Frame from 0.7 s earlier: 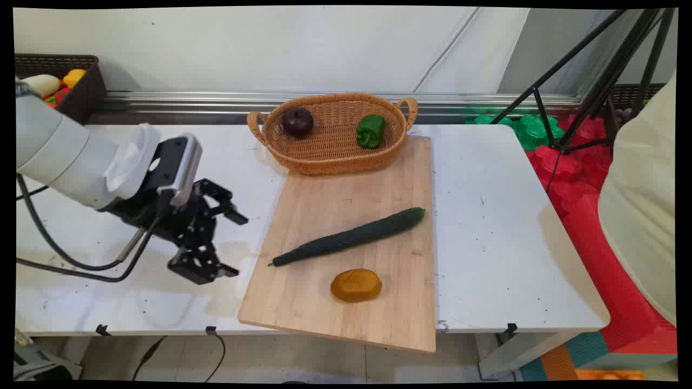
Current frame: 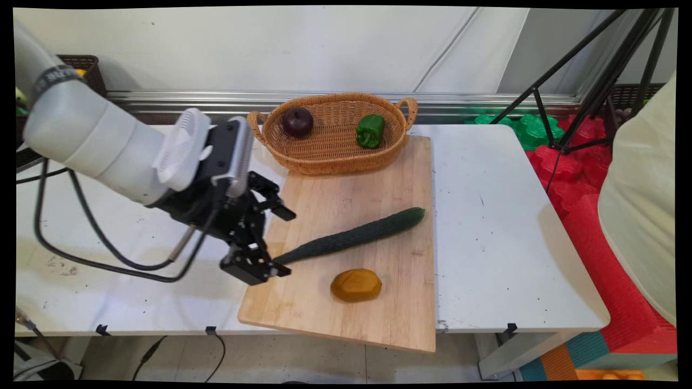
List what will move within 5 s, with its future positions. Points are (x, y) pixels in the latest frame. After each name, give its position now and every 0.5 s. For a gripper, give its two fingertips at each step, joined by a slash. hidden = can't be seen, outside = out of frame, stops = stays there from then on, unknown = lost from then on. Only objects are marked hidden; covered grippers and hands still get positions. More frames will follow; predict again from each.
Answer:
yellow-brown potato: (356, 285) (356, 285) (356, 285) (356, 285) (367, 258) (381, 224) (381, 178) (361, 112) (337, 87) (318, 103) (309, 123)
black two-finger gripper: (295, 216)/(290, 272) (327, 228)/(325, 284) (346, 244)/(346, 295) (360, 262)/(360, 306) (373, 242)/(376, 279) (386, 212)/(391, 242) (386, 169)/(393, 191) (368, 104)/(376, 119) (343, 81)/(350, 93) (324, 96)/(331, 107) (316, 116)/(322, 128)

